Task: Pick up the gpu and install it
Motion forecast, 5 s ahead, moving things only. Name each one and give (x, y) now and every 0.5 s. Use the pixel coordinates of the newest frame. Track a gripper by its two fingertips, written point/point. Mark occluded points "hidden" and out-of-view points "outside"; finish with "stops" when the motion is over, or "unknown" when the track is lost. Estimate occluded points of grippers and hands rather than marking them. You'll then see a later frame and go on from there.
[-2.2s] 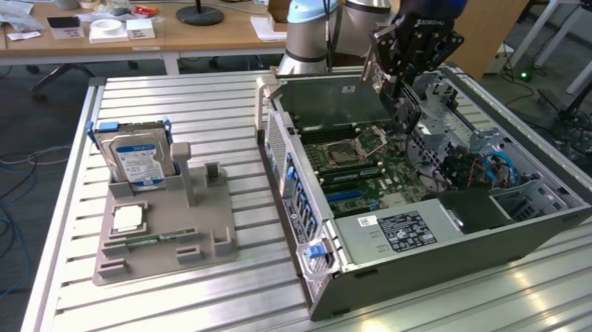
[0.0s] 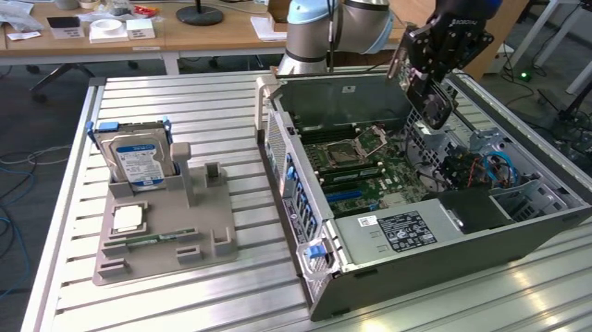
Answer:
graphics card: (420, 86) (426, 85) (431, 83) (436, 82) (441, 81) stops
gripper: (429, 90)/(420, 91) (435, 89)/(426, 90) (440, 89)/(432, 89) (446, 88)/(437, 89) (450, 87)/(442, 88) stops

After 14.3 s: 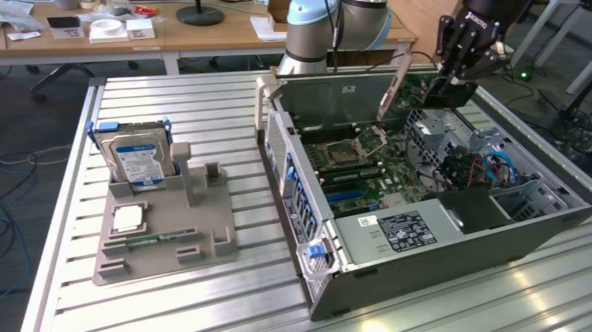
graphics card: (426, 89) (426, 90) (426, 90) (426, 90) (426, 90) (426, 90) (426, 90) (421, 91) (417, 92) (414, 92) (410, 93)
gripper: (439, 87)/(445, 93) (439, 87)/(445, 93) (439, 88)/(444, 94) (437, 89)/(442, 95) (436, 90)/(441, 96) (436, 90)/(441, 96) (436, 90)/(441, 96) (432, 91)/(437, 97) (426, 91)/(431, 97) (422, 92)/(428, 98) (420, 92)/(425, 98)

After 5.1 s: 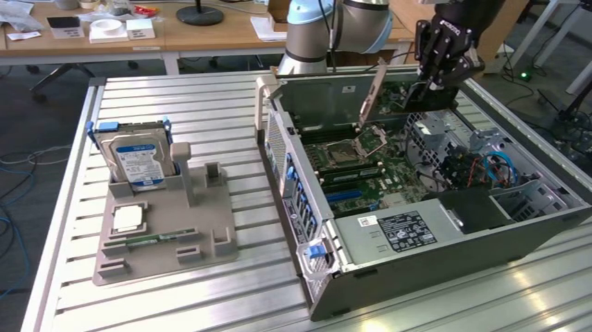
graphics card: (410, 93) (407, 95) (405, 96) (403, 98) (401, 100) (400, 103) (399, 105) (397, 107) (396, 110) (395, 113) (393, 115)
gripper: (419, 92)/(425, 98) (416, 93)/(421, 99) (414, 95)/(419, 101) (412, 97)/(417, 104) (411, 98)/(416, 104) (411, 98)/(416, 105) (409, 102)/(414, 109) (407, 106)/(412, 113) (405, 111)/(409, 117) stops

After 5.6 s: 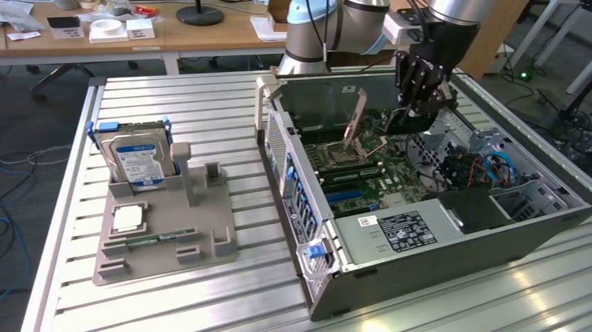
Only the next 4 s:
graphics card: (391, 118) (389, 121) (386, 124) (384, 126) (382, 128) (381, 130) (382, 132) stops
gripper: (401, 117)/(405, 123) (399, 119)/(404, 126) (397, 123)/(401, 129) (394, 126)/(398, 133) (392, 129)/(396, 136) (392, 131)/(396, 137) (392, 132)/(396, 139) stops

